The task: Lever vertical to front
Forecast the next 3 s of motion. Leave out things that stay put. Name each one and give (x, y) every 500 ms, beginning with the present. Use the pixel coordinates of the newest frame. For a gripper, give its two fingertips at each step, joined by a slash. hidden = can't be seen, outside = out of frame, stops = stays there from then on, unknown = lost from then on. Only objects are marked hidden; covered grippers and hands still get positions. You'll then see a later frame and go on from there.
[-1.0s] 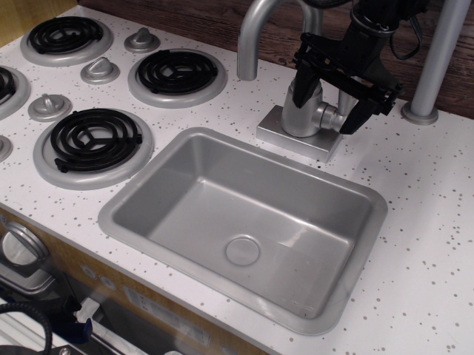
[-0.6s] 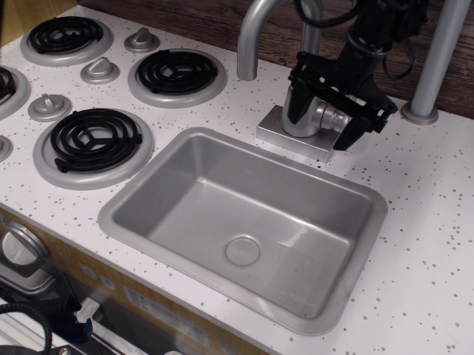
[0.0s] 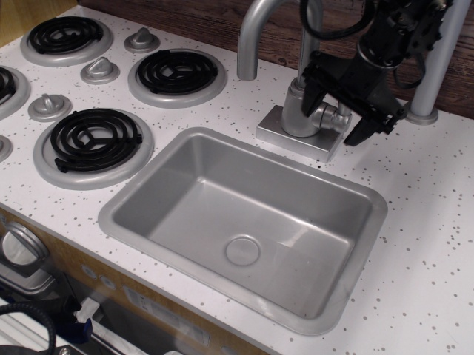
silver faucet lever: (346, 102) (346, 102) (346, 102) (344, 106) (338, 121) (335, 127) (333, 133)
black robot gripper: (307, 115)/(348, 144) (323, 89)/(364, 118) (331, 88)/(358, 106) (329, 97)/(354, 111) (317, 126)/(342, 139) (310, 132)/(343, 148) (304, 138)/(344, 157)

